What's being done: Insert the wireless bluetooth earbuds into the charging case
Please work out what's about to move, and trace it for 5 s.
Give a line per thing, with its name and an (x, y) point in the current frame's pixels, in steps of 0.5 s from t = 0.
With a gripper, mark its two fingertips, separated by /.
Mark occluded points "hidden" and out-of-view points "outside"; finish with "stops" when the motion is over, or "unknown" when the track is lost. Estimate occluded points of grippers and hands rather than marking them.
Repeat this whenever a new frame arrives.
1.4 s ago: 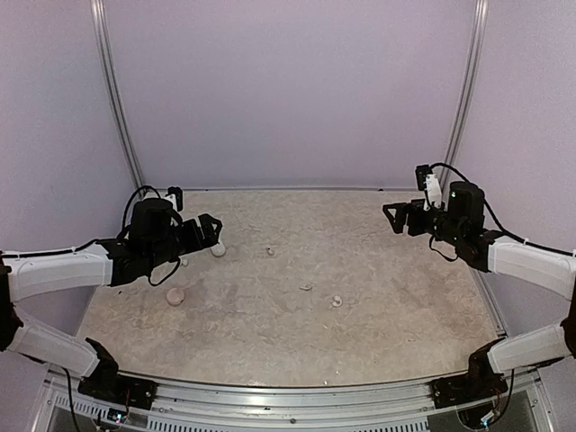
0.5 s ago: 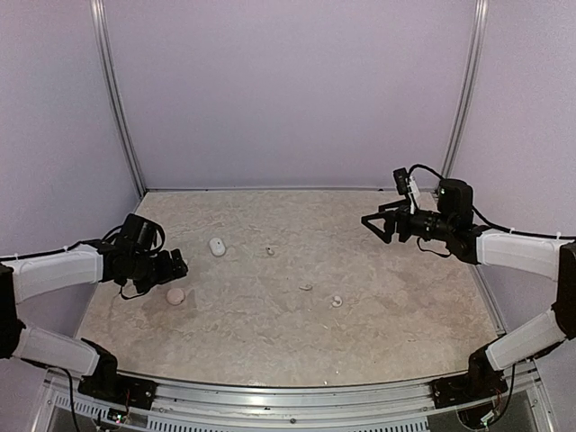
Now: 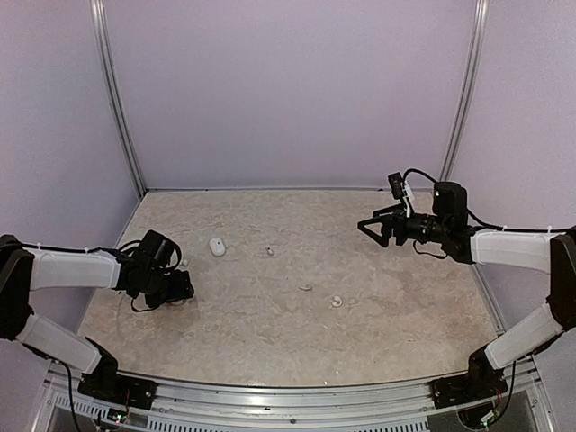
pink charging case: (176, 296) hidden hidden hidden (267, 265) (277, 277) (280, 282) hidden hidden hidden hidden
robot's left gripper: (168, 297)/(192, 291) (173, 296)/(195, 293) (179, 297)/(197, 296) (218, 282)/(236, 287) (251, 252)/(270, 263) (271, 265)/(289, 284) (273, 269)/(290, 289) (273, 270)/(291, 290) (273, 270)/(290, 289) (266, 265)/(296, 301) (256, 269)/(277, 312)
robot's right gripper: (359, 225)/(373, 215) (358, 226)/(373, 215) (358, 222)/(372, 212) (351, 232)/(363, 226) (321, 247)/(332, 240) (302, 249)/(309, 242) (286, 273)/(292, 265) (279, 274)/(282, 269) (278, 280)/(281, 275) (280, 279)/(282, 276) (287, 283)/(288, 280)

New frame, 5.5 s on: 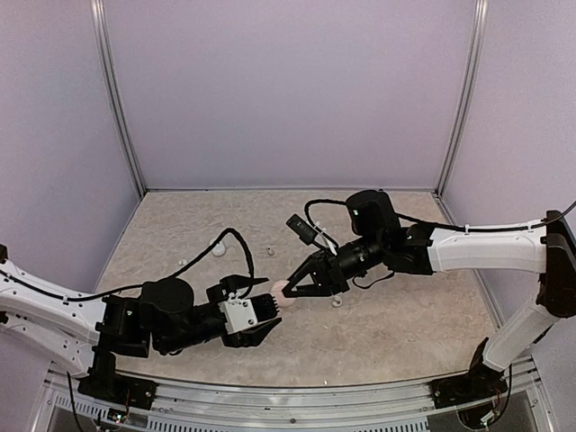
pink charging case: (283, 293) (279, 296) (279, 294) (283, 285) (284, 277) (285, 270) (286, 267) (297, 261) (311, 265) (314, 271) (311, 272)
robot's left gripper: (266, 281)/(279, 319) (270, 283)/(280, 317) (274, 287)/(282, 311) (276, 275)/(287, 300) (276, 266)/(289, 290) (276, 261)/(291, 284) (278, 258)/(293, 280) (278, 256)/(296, 286) (269, 231)/(287, 259) (290, 246)/(305, 273) (293, 245)/(307, 270)
robot's right gripper: (284, 293)/(284, 290) (281, 298)/(281, 295) (280, 299)/(280, 296) (286, 301)/(285, 294) (286, 288)/(286, 284) (287, 282)/(287, 279) (287, 275)/(287, 273) (295, 271)/(294, 269) (312, 275)/(313, 270) (313, 281)/(314, 275) (311, 282)/(311, 276)

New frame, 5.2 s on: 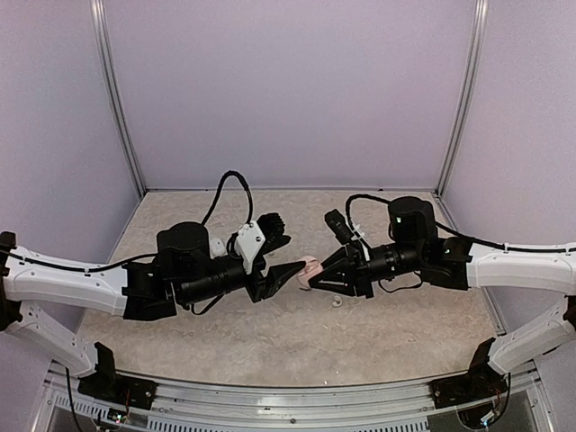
pink charging case: (310, 272) (309, 273) (342, 254) (362, 247) stops
robot's left gripper: (289, 239)/(303, 263) (270, 227)/(288, 248) (271, 222)/(286, 234) (313, 253)/(325, 265) (314, 262)/(325, 273) (307, 281)/(317, 291) (304, 291)/(314, 301) (303, 293)/(313, 300) (307, 270)/(317, 275) (309, 282)/(317, 288) (305, 290)/(308, 293)
robot's right gripper: (310, 284)/(310, 278) (312, 285)/(311, 278) (345, 261)/(346, 256) (364, 255)/(365, 251) stops

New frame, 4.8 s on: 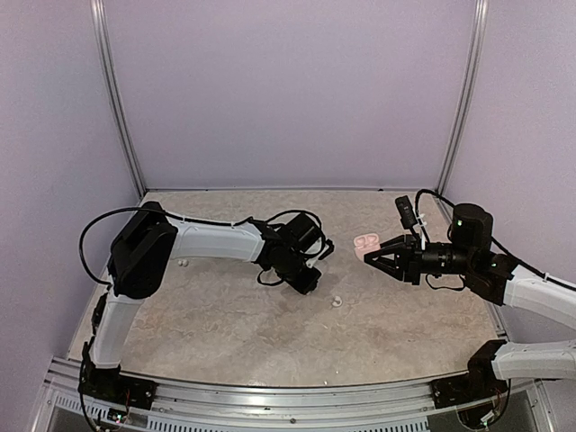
pink charging case: (366, 247) (364, 251) (362, 253) (362, 253) (362, 252) (363, 244) (360, 232) (345, 229) (336, 226) (334, 222) (334, 220)
pink earbud: hidden hidden (273, 320) hidden hidden hidden (296, 213) (312, 207) (324, 208) (329, 214) (332, 218)
robot's left gripper: (309, 286)/(314, 289) (282, 310)/(285, 313) (272, 308)/(280, 316) (272, 312)/(277, 318) (274, 314)/(277, 317) (277, 280)/(280, 282) (288, 214)/(290, 216) (307, 192)/(308, 194) (321, 201)/(323, 202) (325, 207)/(327, 208) (328, 213)/(329, 215)
robot's right gripper: (366, 257)/(367, 253) (364, 261)/(365, 257) (362, 263)/(363, 259) (362, 263)/(363, 259) (362, 262)/(363, 258) (362, 255)/(363, 251) (360, 242)/(362, 234) (339, 242)/(343, 232) (327, 238)/(331, 228) stops

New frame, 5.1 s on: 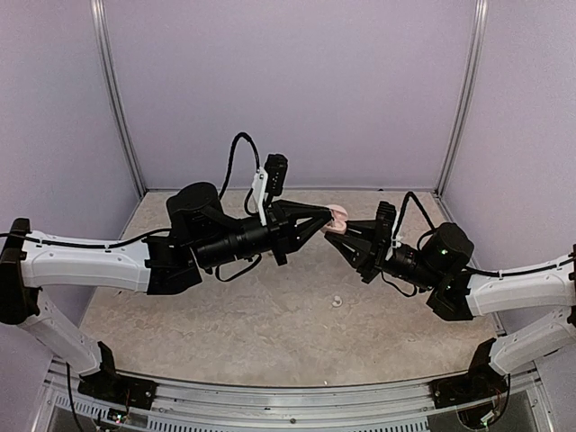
pink charging case: (334, 220) (334, 221) (333, 222) (324, 241) (318, 253) (316, 259) (313, 262) (312, 263) (312, 263) (311, 261) (311, 258)
pink earbud: (332, 218) hidden (334, 225) (323, 242) (317, 255) (316, 262) (314, 264) (312, 265) (313, 265) (313, 263) (313, 259)
robot's left gripper: (328, 213)/(329, 215) (329, 215)/(334, 220) (321, 213)/(331, 224) (289, 202)/(301, 233) (300, 226)/(308, 260) (302, 232)/(310, 264) (305, 237)/(312, 269) (313, 244)/(320, 275) (309, 240)/(314, 278) (305, 236)/(312, 270) (306, 237)/(315, 264)
robot's right gripper: (326, 234)/(331, 225) (326, 236)/(330, 227) (326, 237)/(330, 227) (319, 257)/(321, 247) (316, 270)/(316, 259) (315, 277)/(314, 266) (314, 279)/(313, 269) (312, 279)/(311, 269) (312, 280)/(311, 269) (311, 278)/(310, 268) (310, 274)/(310, 264)

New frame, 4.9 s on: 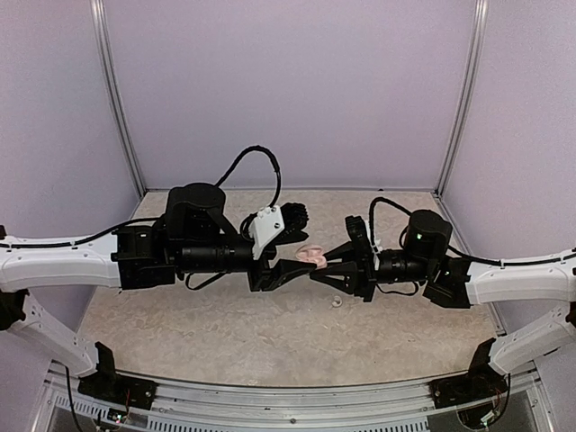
pink charging case: (311, 259) (311, 255) (311, 255) (311, 258) (310, 261) (310, 262) (309, 260) (311, 255) (319, 244) (324, 234) (327, 233)
robot's left gripper: (306, 237)/(314, 266) (309, 236)/(320, 261) (312, 236)/(324, 259) (293, 228)/(300, 261) (296, 255)/(297, 274) (302, 260)/(304, 273) (304, 264)/(305, 273) (306, 258)/(307, 261) (315, 248)/(316, 250) (320, 236)/(321, 237) (319, 237)/(321, 238)
robot's right gripper: (311, 276)/(310, 266) (310, 271)/(311, 262) (310, 270)/(311, 260) (311, 278)/(311, 268) (311, 275)/(312, 266) (311, 278)/(313, 269) (309, 277)/(311, 268) (312, 268)/(314, 259) (317, 258)/(321, 248) (322, 245)/(327, 236) (322, 245)/(328, 236)

